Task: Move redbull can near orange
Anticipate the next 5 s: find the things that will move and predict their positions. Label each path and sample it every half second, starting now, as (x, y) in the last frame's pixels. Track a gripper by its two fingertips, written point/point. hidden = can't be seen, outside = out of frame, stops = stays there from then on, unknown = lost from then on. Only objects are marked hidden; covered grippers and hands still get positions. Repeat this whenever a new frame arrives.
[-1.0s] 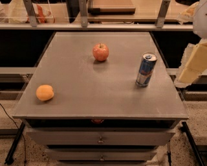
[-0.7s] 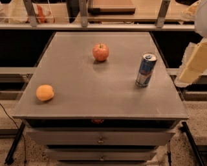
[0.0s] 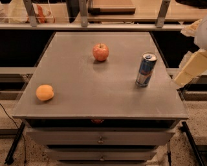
blue and silver Red Bull can: (146, 69) (146, 69) (146, 69) (146, 69) (146, 69) (146, 69) (146, 69) (147, 68) (151, 56) (144, 55) (122, 55)
robot gripper: (174, 85)/(182, 31) (172, 86)/(185, 40) (167, 83)/(184, 45) (156, 83)/(173, 48) (146, 83)/(162, 51) (140, 79)/(152, 52) (136, 71)/(144, 58) (138, 68)/(143, 58) (142, 55)/(145, 46) (135, 55)/(137, 45) (113, 57)/(114, 46)

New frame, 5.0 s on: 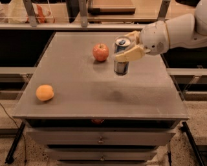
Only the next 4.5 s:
blue and silver Red Bull can: (122, 55) (95, 61) (71, 66) (61, 66) (56, 65) (55, 70) (55, 73) (55, 74) stops
robot gripper: (113, 57)/(114, 46) (86, 63)/(84, 53) (63, 69)/(60, 58) (53, 69)/(48, 58) (48, 68)/(43, 57) (48, 73)/(43, 63) (48, 76)/(43, 66) (48, 78)/(43, 67) (48, 78)/(42, 67) (57, 84)/(41, 59)

